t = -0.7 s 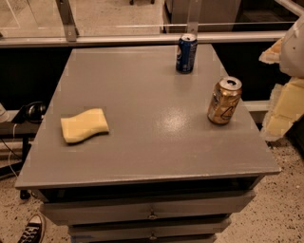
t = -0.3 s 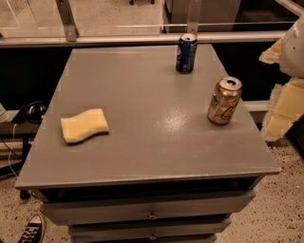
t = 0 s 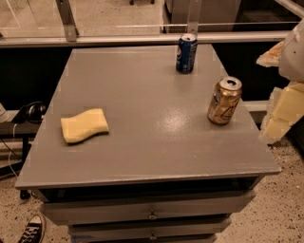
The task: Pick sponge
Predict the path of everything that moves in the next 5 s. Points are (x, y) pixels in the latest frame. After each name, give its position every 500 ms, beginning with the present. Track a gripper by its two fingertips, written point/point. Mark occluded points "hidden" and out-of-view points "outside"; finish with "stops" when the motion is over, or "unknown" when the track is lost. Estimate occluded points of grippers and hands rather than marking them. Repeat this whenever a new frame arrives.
robot gripper: (263, 140)/(257, 62) (254, 134)/(255, 59) (242, 129)/(248, 57) (220, 127)/(228, 59) (179, 133)/(187, 70) (147, 139)/(154, 79) (132, 145)/(138, 81) (114, 146)/(121, 82) (99, 142)/(109, 79) (92, 140)/(102, 78) (92, 142)/(102, 82)

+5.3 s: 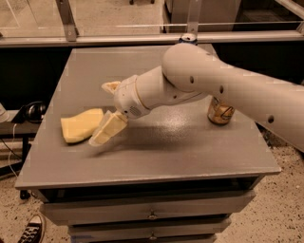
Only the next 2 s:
yellow sponge: (85, 126) (85, 126) (89, 118) (96, 106) (102, 95)
robot gripper: (91, 143)/(102, 86) (90, 134)/(97, 99) (95, 121)/(98, 100) (101, 107)/(103, 93) (107, 93)/(107, 86)

